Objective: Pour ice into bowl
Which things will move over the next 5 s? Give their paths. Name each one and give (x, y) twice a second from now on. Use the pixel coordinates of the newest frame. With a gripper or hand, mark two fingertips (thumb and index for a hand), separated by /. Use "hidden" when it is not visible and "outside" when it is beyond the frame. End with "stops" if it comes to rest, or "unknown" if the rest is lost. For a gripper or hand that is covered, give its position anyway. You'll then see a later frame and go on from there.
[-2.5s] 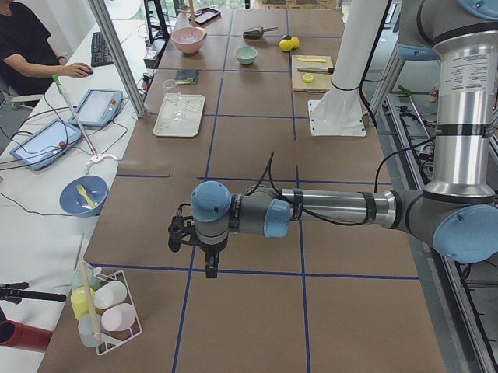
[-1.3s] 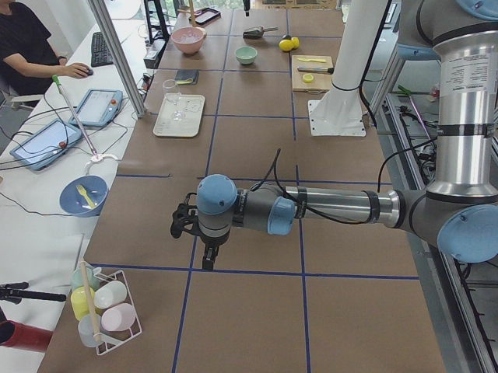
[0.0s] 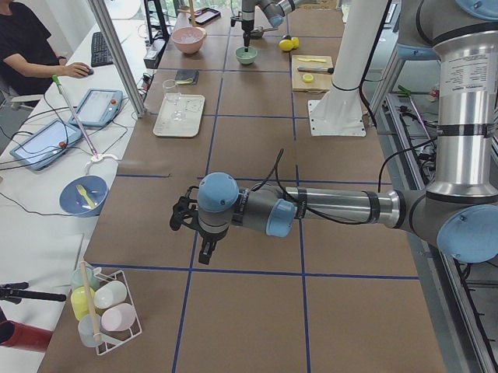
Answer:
green bowl: (246, 55) (246, 54) (245, 55) (249, 81) (252, 103) (252, 114) (252, 125) stops
robot's left gripper: (207, 257)/(216, 230) (206, 256)/(216, 229) (206, 255)/(216, 228) (206, 254)/(217, 227) (206, 251)/(217, 225) (205, 249)/(217, 223) (205, 247)/(218, 222) (206, 246)/(218, 221) (212, 226)/(222, 204) (231, 206)/(237, 185) (254, 209)/(258, 187)
robot's right gripper: (246, 52)/(247, 46) (247, 54)/(247, 52) (245, 52)/(245, 51) (249, 78)/(249, 78) (256, 109)/(256, 109) (255, 124)/(256, 123) (256, 123)/(256, 123) (256, 122)/(257, 121) (248, 100)/(254, 96) (235, 65)/(241, 61) (233, 58)/(238, 53)

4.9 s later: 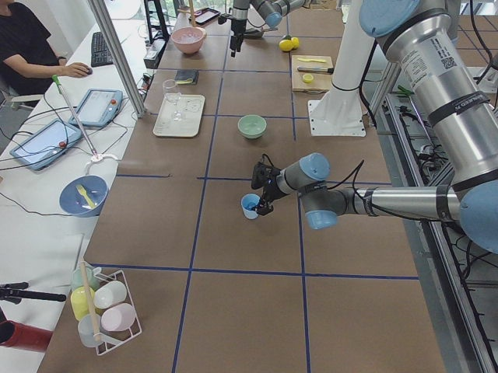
robot's left gripper: (252, 209)/(256, 188) (252, 214)/(256, 192) (258, 218)/(262, 198) (261, 210)/(265, 191) (263, 212)/(266, 194) (262, 214)/(265, 196) (261, 215)/(263, 196) (258, 216)/(260, 198) (254, 217)/(256, 199) (251, 216)/(253, 198) (249, 218)/(251, 200)

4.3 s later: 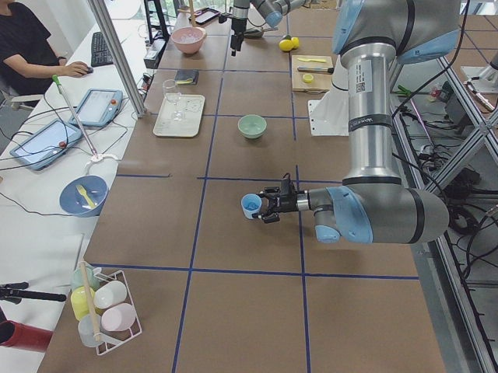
light blue cup: (251, 206) (251, 206) (251, 206) (251, 206) (250, 197) (247, 184) (245, 170) (248, 149) (251, 131) (254, 130) (254, 128)
robot's left gripper: (252, 215)/(254, 197) (249, 217)/(251, 199) (248, 219)/(250, 201) (247, 217)/(249, 200) (245, 217)/(246, 200) (242, 212)/(244, 199) (238, 176)/(241, 165) (237, 146)/(243, 138) (242, 137)/(249, 132) (246, 133)/(253, 133) (246, 125)/(253, 130)

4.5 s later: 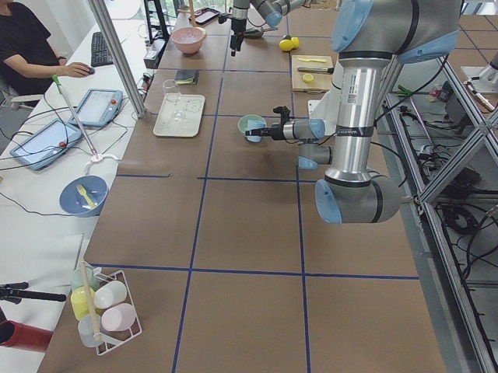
light blue cup: (254, 131) (254, 128) (253, 125) (252, 122) (252, 120) (251, 118) (251, 116) (250, 121) (250, 130) (251, 143) (251, 162)
hand on the left: (82, 65)/(93, 68) (81, 65)/(91, 68) (80, 64)/(90, 68) (79, 64)/(88, 68) (74, 64)/(82, 67) (69, 65)/(75, 66) (63, 66)/(69, 65) (62, 67)/(67, 66) (63, 64)/(68, 61) (66, 55)/(74, 51) (63, 61)/(69, 59)
robot's left gripper: (246, 133)/(253, 133) (246, 125)/(253, 130) (244, 121)/(251, 130) (244, 117)/(249, 129) (244, 118)/(249, 130) (243, 119)/(248, 132) (242, 113)/(247, 126) (241, 114)/(247, 126) (241, 130)/(247, 136) (244, 149)/(248, 146) (246, 167)/(247, 160)

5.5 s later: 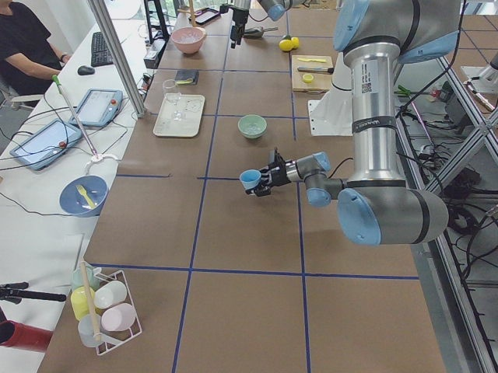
light blue cup: (251, 180) (249, 193) (249, 200) (248, 205) (247, 208) stops
robot's left gripper: (246, 191)/(247, 181) (243, 208)/(244, 197) (242, 217)/(243, 204) (242, 216)/(243, 202) (240, 219)/(241, 206) (240, 219)/(241, 206) (240, 220)/(241, 207) (241, 221)/(243, 206) (242, 217)/(245, 199) (244, 222)/(249, 204) (254, 229)/(260, 211)

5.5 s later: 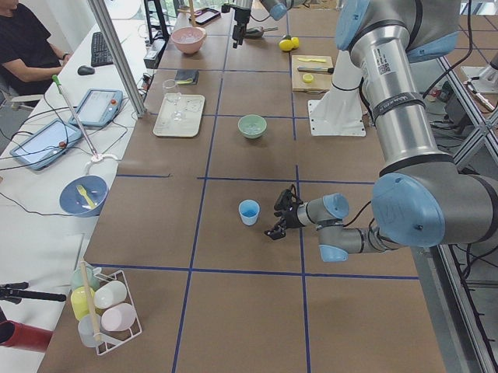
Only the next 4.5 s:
green bowl: (252, 127) (252, 127) (252, 127) (252, 127) (252, 127) (252, 127) (252, 124) (249, 98) (246, 72) (244, 54)
robot's left gripper: (265, 233)/(274, 216) (265, 247)/(278, 232) (246, 260)/(261, 245) (230, 262)/(243, 242) (228, 269)/(240, 248) (227, 269)/(239, 247) (226, 269)/(238, 247) (220, 266)/(232, 244) (212, 252)/(221, 228) (214, 236)/(221, 212)
robot's right gripper: (235, 50)/(240, 47) (239, 58)/(244, 56) (249, 81)/(254, 77) (248, 112)/(255, 106) (250, 124)/(256, 115) (253, 125)/(257, 116) (256, 123)/(256, 122) (251, 103)/(251, 103) (248, 67)/(248, 67) (245, 45)/(246, 44)

